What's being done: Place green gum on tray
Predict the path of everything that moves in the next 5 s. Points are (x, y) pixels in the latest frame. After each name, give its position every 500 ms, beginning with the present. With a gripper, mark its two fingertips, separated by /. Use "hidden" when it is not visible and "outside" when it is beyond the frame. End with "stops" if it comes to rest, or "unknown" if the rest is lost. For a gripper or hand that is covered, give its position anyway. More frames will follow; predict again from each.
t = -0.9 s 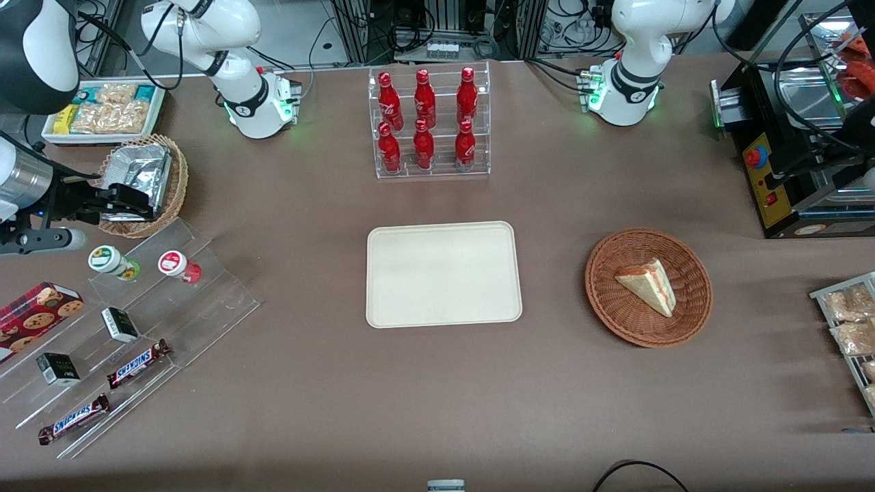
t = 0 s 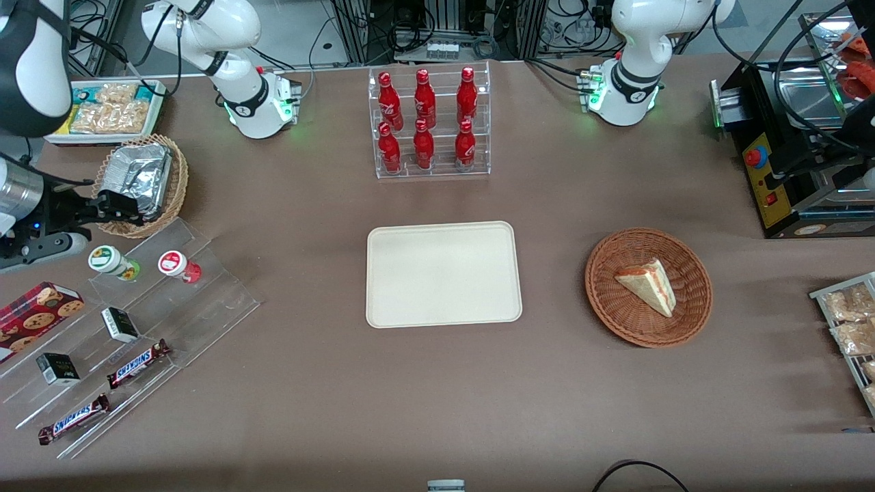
green gum bottle with white lid: (113, 262) (113, 262) (113, 262) (113, 262) (113, 262) (111, 263) (108, 264) (158, 262) (235, 258) hidden hidden
gripper: (92, 236)/(139, 222) (70, 266)/(112, 240) (74, 277)/(111, 247) (85, 277)/(120, 247) (89, 274)/(123, 246) (101, 270)/(121, 253) (89, 273)/(111, 253) (142, 268)/(164, 250) (220, 260)/(243, 247) (300, 257)/(324, 250) (368, 258)/(391, 256)

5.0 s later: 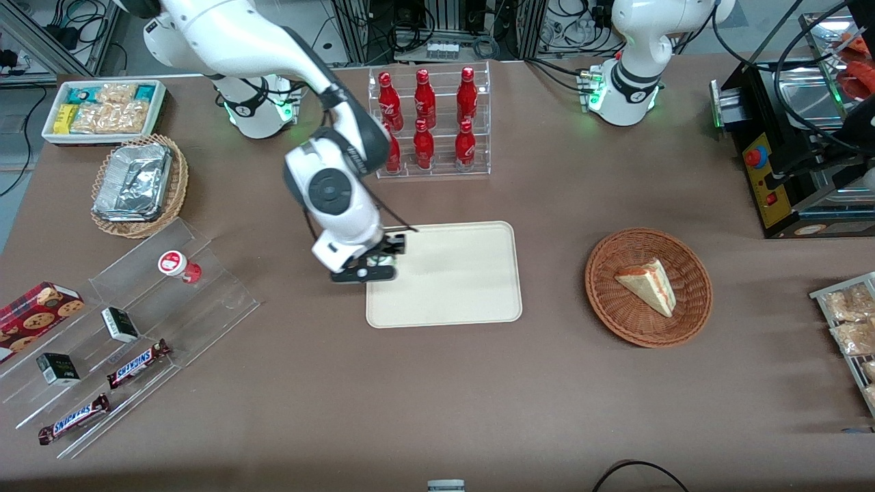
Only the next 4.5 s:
gripper: (372, 257)/(395, 256) (410, 259)/(433, 259) (419, 266)/(442, 267) (414, 268)/(445, 269) (410, 270)/(445, 271) (405, 267)/(442, 266) (339, 274)/(380, 266) (283, 277)/(326, 268) (185, 275)/(229, 274) (124, 252)/(169, 250)

